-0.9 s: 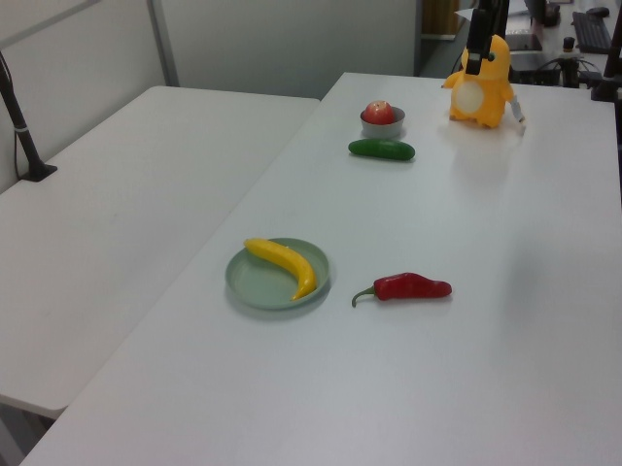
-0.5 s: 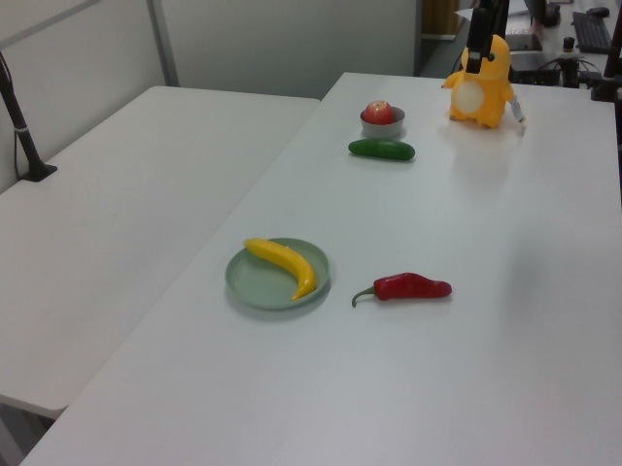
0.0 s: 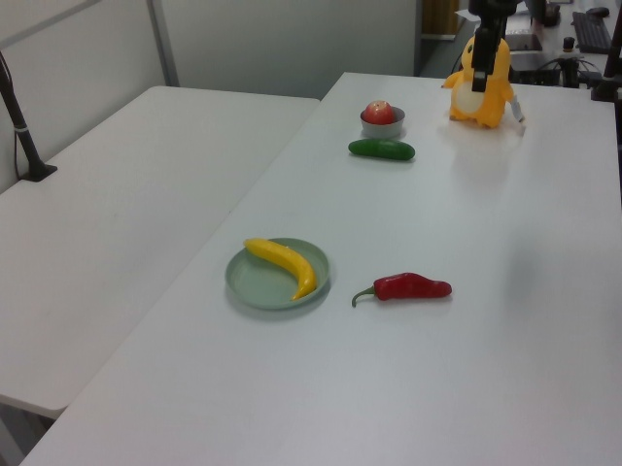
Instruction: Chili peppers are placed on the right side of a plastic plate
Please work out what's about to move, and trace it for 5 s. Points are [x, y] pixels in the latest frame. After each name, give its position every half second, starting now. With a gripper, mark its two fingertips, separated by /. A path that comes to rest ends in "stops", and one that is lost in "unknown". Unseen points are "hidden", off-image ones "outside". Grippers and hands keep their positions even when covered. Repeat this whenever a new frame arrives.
red chili pepper: [408, 287] [408, 287] [408, 287] [408, 287] [408, 287] [408, 287] [408, 287] [408, 287] [405, 283] [384, 241] [362, 191]
gripper: [486, 74]/[478, 91] [483, 106]/[483, 123] [462, 157]/[467, 178] [436, 212]/[437, 236] [423, 249]/[422, 275] [410, 261]/[407, 289] [412, 270]/[410, 293] [417, 281]/[417, 293] [415, 280]/[415, 291] [399, 246]/[397, 256] [377, 189]/[372, 196]

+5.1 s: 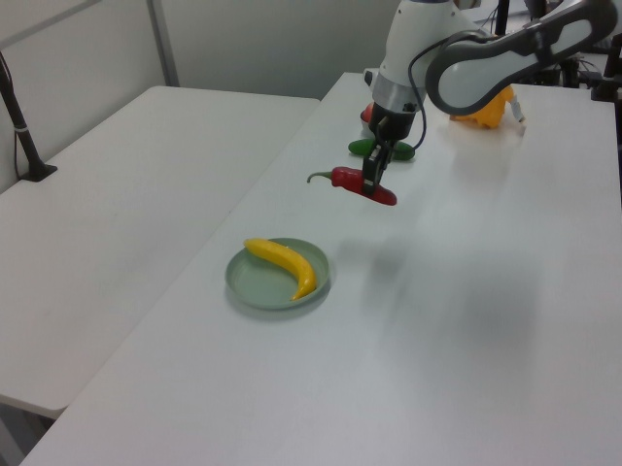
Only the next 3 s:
red chili pepper: [359, 183] [331, 196] [319, 217] stops
gripper: [372, 186]/[367, 193] [344, 199]/[338, 205] [332, 218]/[326, 224] [333, 220]/[323, 231] [329, 201]/[312, 219] [358, 143]/[340, 159] [456, 70]/[438, 84]

